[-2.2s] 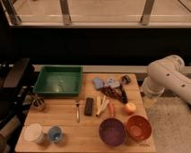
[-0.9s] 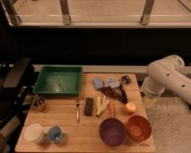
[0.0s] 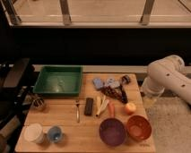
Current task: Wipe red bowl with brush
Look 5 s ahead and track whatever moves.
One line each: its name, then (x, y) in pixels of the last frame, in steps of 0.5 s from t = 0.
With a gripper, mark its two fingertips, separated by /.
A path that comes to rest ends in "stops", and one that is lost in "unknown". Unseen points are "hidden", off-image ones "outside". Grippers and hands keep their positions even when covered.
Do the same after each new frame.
robot's right gripper: (147, 109)/(142, 91) (147, 108)/(143, 91) (141, 104)/(145, 91) (136, 101)/(145, 87) (135, 97)/(145, 86) (130, 94)/(142, 86) (124, 93)/(136, 85) (125, 93)/(137, 86) (121, 92)/(132, 88) (120, 90)/(132, 88) (119, 89)/(131, 86)

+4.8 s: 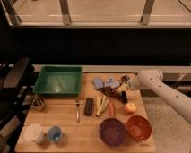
black-handled dish brush: (124, 88) (124, 88) (124, 88) (126, 87) (128, 85) (131, 84) (140, 90) (150, 98) (155, 103) (155, 104) (157, 110)
robot's right gripper: (120, 89)/(132, 87) (118, 88)/(130, 86) (118, 89)/(129, 87) (122, 89)/(126, 88) (125, 86)/(126, 85) (128, 84)/(129, 84) (137, 90)/(138, 89) (147, 100)/(148, 99) (153, 105)/(153, 104) (153, 105)/(153, 104) (155, 113)/(156, 112)

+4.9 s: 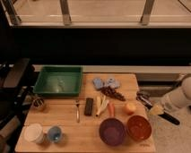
black-handled dish brush: (157, 108) (158, 119) (159, 127) (160, 130) (160, 134) (161, 134) (161, 134) (160, 133) (157, 133) (161, 135) (157, 130)
robot's right gripper: (154, 110)/(155, 109) (157, 121)/(157, 120) (160, 134)/(161, 132) (159, 140)/(159, 139) (159, 140)/(159, 138) (157, 137)/(157, 135) (156, 140)/(157, 139) (159, 138)/(160, 137) (155, 137)/(155, 136) (161, 139)/(161, 138) (157, 134)/(158, 133)

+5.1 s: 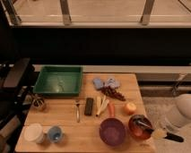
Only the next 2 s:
black-handled dish brush: (157, 129) (160, 134) (161, 132) (158, 131) (160, 135)
robot's right gripper: (155, 134)/(156, 133) (157, 139)/(157, 138) (161, 138)/(162, 137) (156, 135)/(156, 133) (159, 141)/(159, 140)

